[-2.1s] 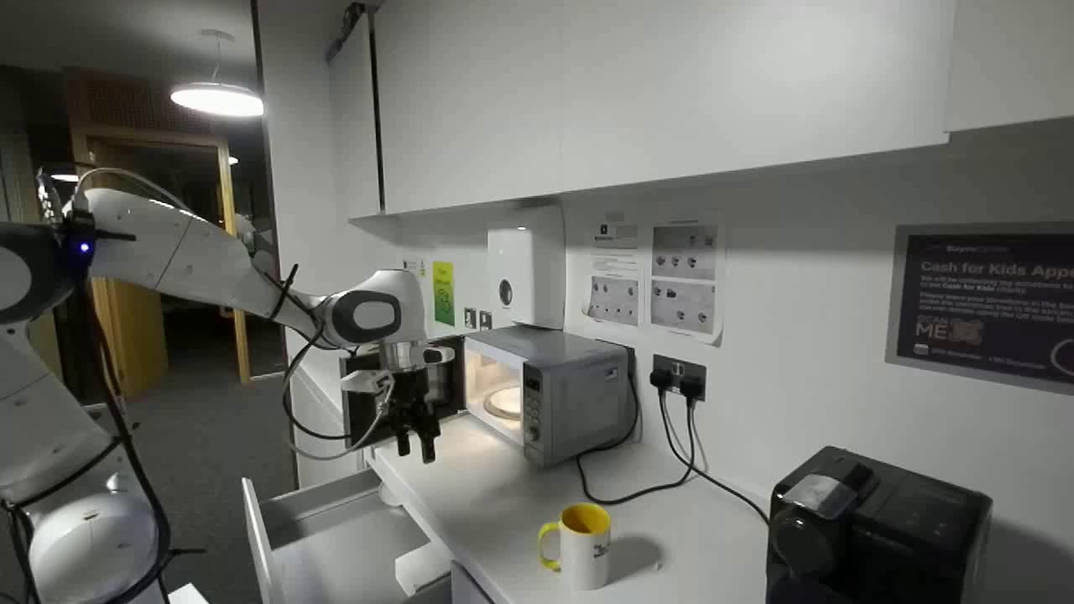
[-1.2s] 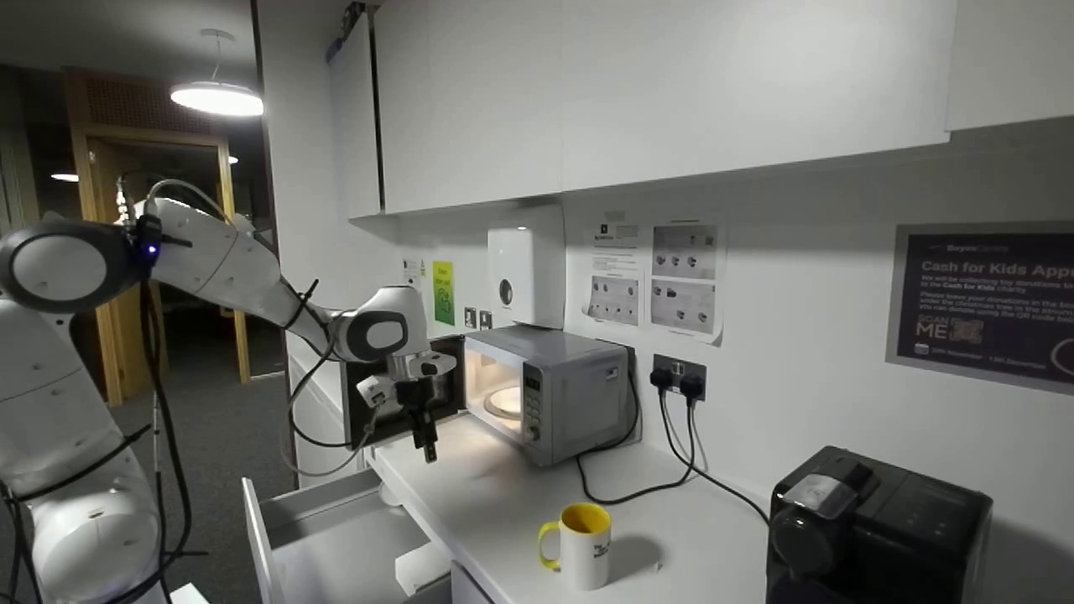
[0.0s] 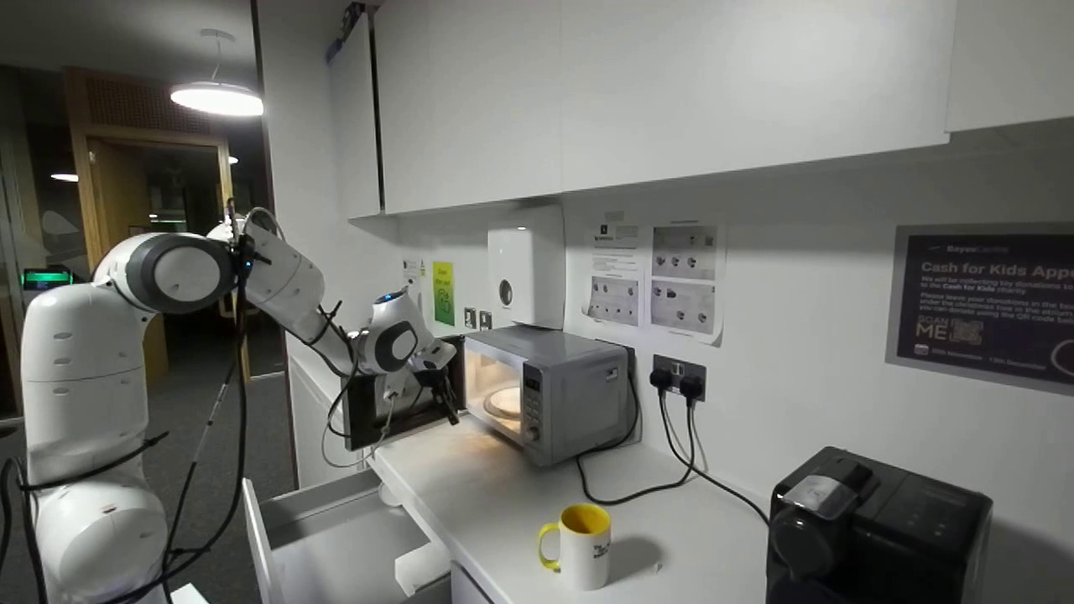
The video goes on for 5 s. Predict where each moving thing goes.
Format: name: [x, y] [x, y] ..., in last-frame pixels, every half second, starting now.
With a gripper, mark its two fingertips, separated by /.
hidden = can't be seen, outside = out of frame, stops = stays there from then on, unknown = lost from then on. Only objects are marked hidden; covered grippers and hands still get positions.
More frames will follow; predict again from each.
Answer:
gripper: [457, 422]/[453, 402] [455, 421]/[451, 401] [458, 423]/[459, 401] [463, 424]/[469, 400] [475, 418]/[482, 392] [475, 418]/[481, 391] [482, 419]/[491, 392] [482, 417]/[491, 390] [484, 410]/[492, 382] stops

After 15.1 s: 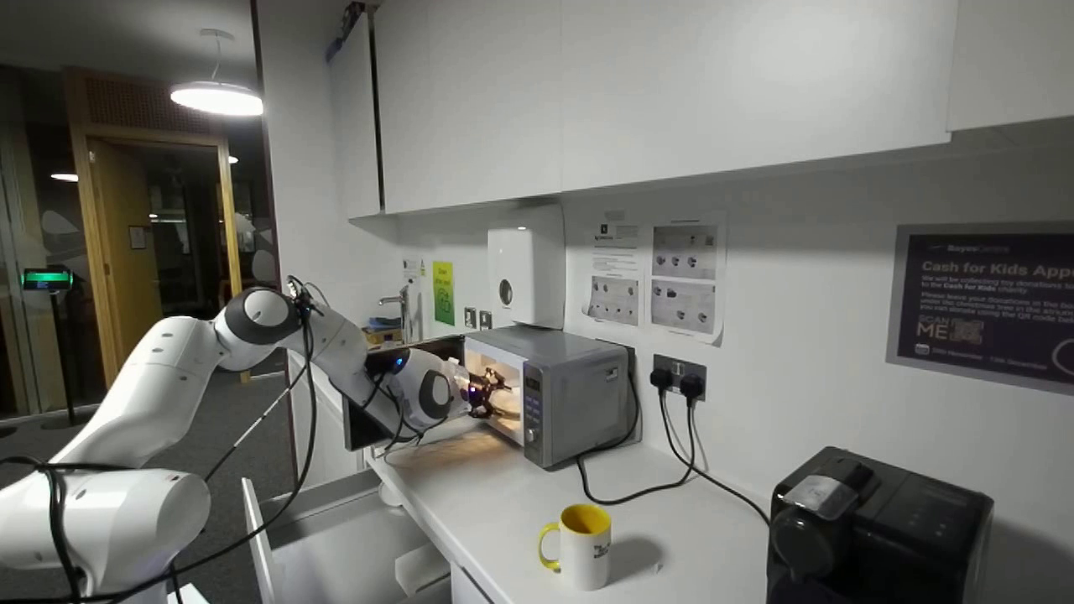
white plate: [517, 401] [517, 401] [519, 401] [520, 399] [519, 391] [512, 392] [509, 395] [505, 397] [500, 397] [495, 394] [490, 394]
gripper: [502, 411]/[509, 391] [506, 412]/[513, 393] [508, 409]/[510, 404] [508, 404]/[508, 403] [501, 391]/[502, 390] [492, 402]/[492, 401] [486, 408]/[487, 407] [482, 407]/[482, 406] [477, 405]/[477, 404] [471, 403]/[472, 402] [465, 403]/[466, 402]

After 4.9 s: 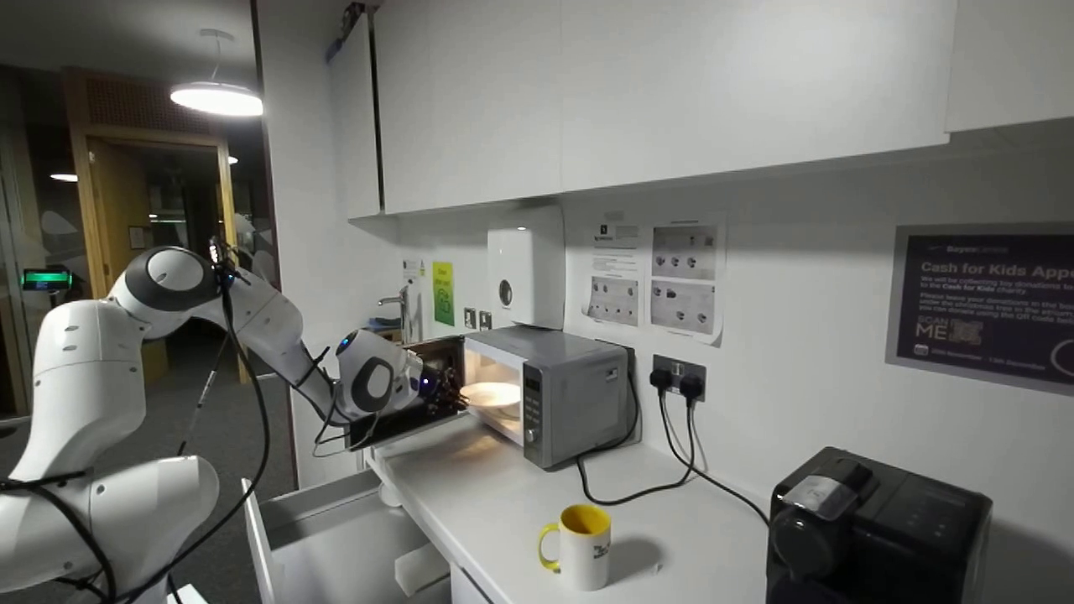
white plate: [492, 394] [486, 393] [479, 393] [469, 394] [458, 401] [449, 410] [446, 415] stops
gripper: [467, 403]/[467, 402] [460, 402]/[461, 401] [453, 401]/[453, 400] [442, 403]/[443, 402] [429, 408]/[430, 406] [419, 416]/[420, 415] [414, 419]/[415, 418] [409, 421]/[410, 420] [403, 423]/[404, 422] stops

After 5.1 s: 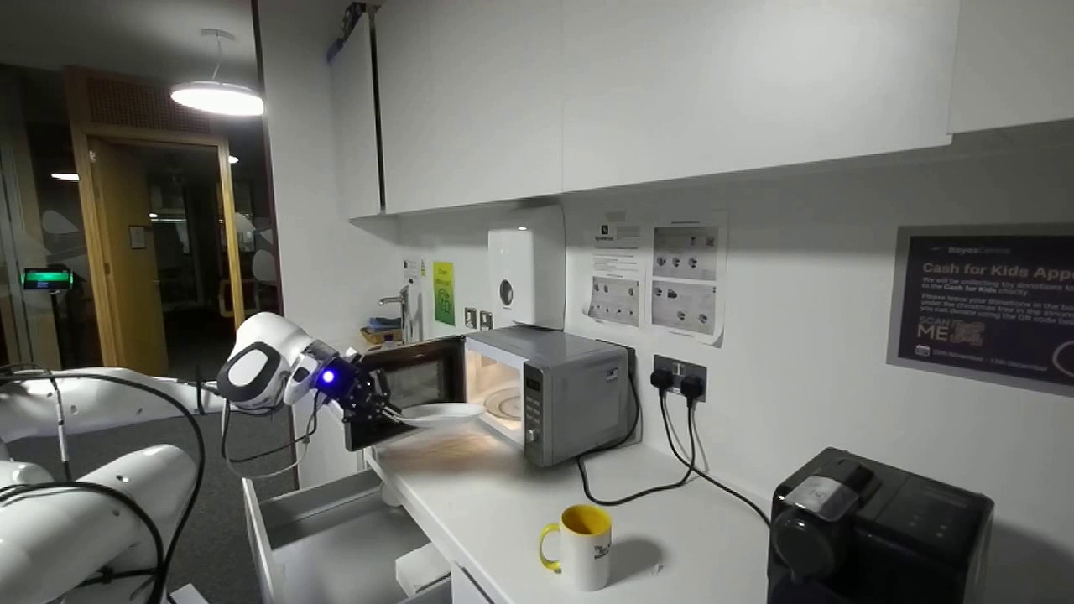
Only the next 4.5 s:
white plate: [440, 414] [440, 416] [448, 424] [464, 426] [473, 437] [480, 454] [488, 470] [491, 482] [492, 487] [493, 491]
gripper: [400, 418]/[401, 417] [400, 419]/[401, 418] [405, 429]/[406, 427] [421, 430]/[422, 429] [432, 445]/[432, 443] [443, 462]/[444, 460] [448, 477]/[449, 475] [449, 485]/[449, 484] stops

